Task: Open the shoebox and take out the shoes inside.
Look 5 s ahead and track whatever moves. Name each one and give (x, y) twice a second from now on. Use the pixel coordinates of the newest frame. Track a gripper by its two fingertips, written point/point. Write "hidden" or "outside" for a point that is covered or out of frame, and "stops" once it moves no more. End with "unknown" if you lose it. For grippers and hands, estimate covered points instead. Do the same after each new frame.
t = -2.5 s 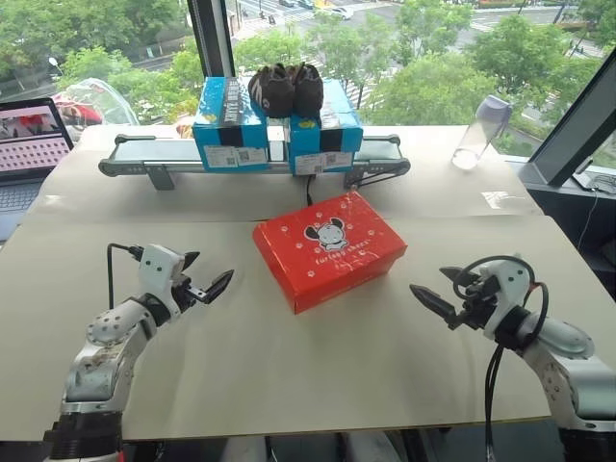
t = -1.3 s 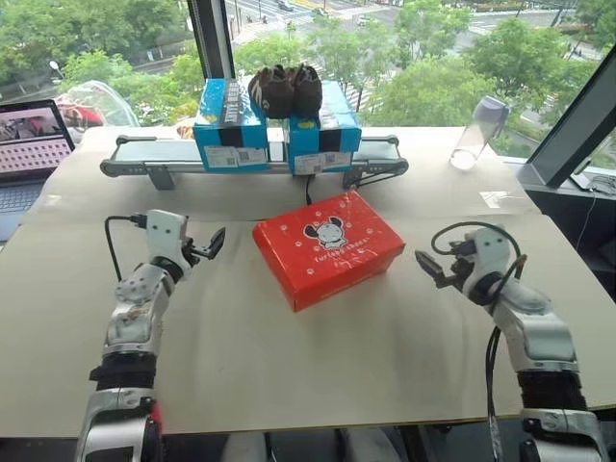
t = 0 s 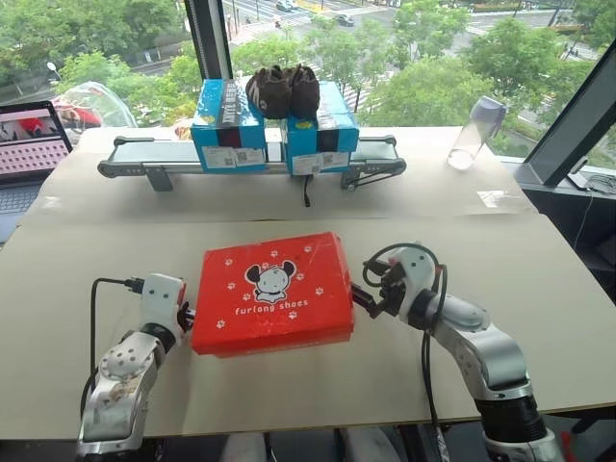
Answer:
red shoebox: (273, 295) (278, 293) (278, 293) (278, 293) (278, 293) (275, 292) (269, 287) (269, 280) (266, 281) stops
left gripper: (209, 317)/(189, 287) (195, 262)/(157, 244) (187, 242)/(159, 206) (205, 271)/(195, 221) (186, 295)/(190, 237) (165, 265)/(161, 210) (150, 260)/(146, 205) (148, 274)/(146, 217) (159, 285)/(158, 228) (163, 287)/(161, 232) (170, 295)/(167, 240)
right gripper: (342, 283)/(364, 263) (368, 289)/(389, 263) (390, 266)/(405, 236) (399, 309)/(400, 290) (381, 322)/(383, 320) (349, 338)/(350, 332) (338, 253)/(341, 247) (326, 209)/(329, 197) (321, 271)/(327, 237) (316, 278)/(322, 241) (312, 283)/(318, 245)

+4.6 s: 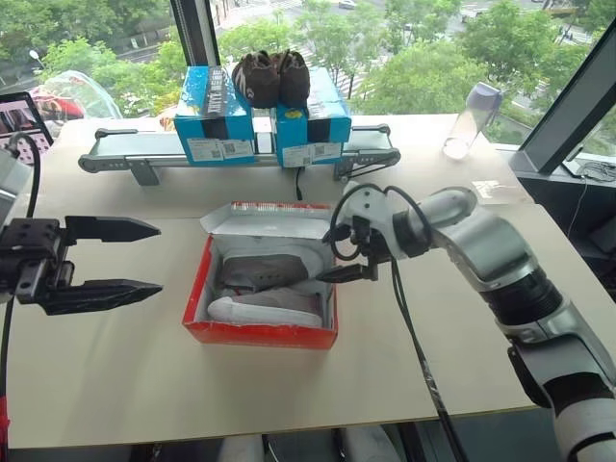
red shoebox: (264, 280) (264, 280) (264, 280) (264, 282) (264, 284) (271, 266) stops
gray sneaker with white sole: (271, 269) (271, 269) (271, 269) (268, 259) (265, 247) (323, 136) (383, 211) (387, 254) (401, 252) stops
gray sneaker with white sole: (266, 308) (266, 308) (266, 308) (267, 311) (268, 315) (273, 294) stops
left gripper: (164, 287)/(161, 232) (171, 297)/(168, 242) (171, 297)/(168, 242) (173, 295)/(171, 239) (176, 293)/(173, 235) (185, 286)/(185, 231) (192, 289)/(193, 236) (192, 290)/(194, 239) (191, 290)/(193, 239) (188, 290)/(190, 237) (188, 298)/(187, 244)
right gripper: (315, 277)/(321, 240) (311, 285)/(317, 246) (301, 288)/(309, 251) (299, 274)/(305, 249) (296, 256)/(301, 244) (350, 178)/(353, 169) (390, 247)/(394, 241) (395, 272)/(399, 267) (403, 257)/(408, 246) (321, 279)/(327, 238) (317, 286)/(317, 248)

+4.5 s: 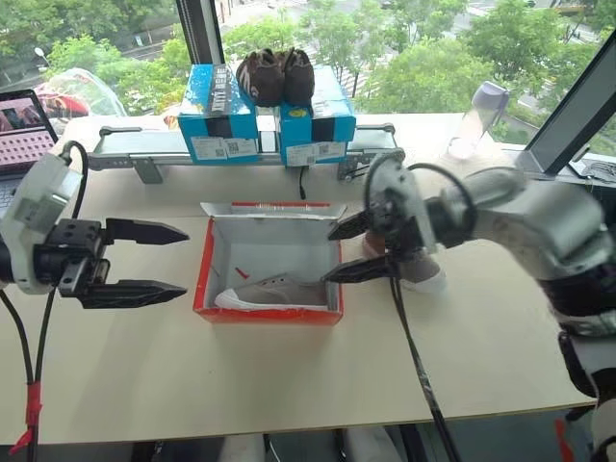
gray sneaker with white sole: (269, 295) (271, 293) (273, 292) (273, 293) (273, 290) (287, 264) (383, 196) (443, 202) (452, 227) (442, 243) (442, 243)
left gripper: (188, 290)/(190, 237) (188, 298)/(187, 244) (188, 307)/(184, 252) (190, 310)/(186, 255) (192, 311)/(188, 255) (198, 308)/(196, 251) (204, 301)/(207, 247) (211, 299)/(216, 248) (215, 306)/(220, 256) (212, 303)/(217, 252) (175, 256)/(171, 214)
right gripper: (321, 279)/(327, 238) (317, 286)/(317, 248) (314, 292)/(307, 259) (312, 298)/(308, 272) (310, 288)/(311, 281) (310, 249)/(312, 242) (393, 183)/(395, 174) (449, 196)/(450, 188) (466, 237)/(466, 228) (449, 269)/(449, 250) (415, 273)/(414, 243)

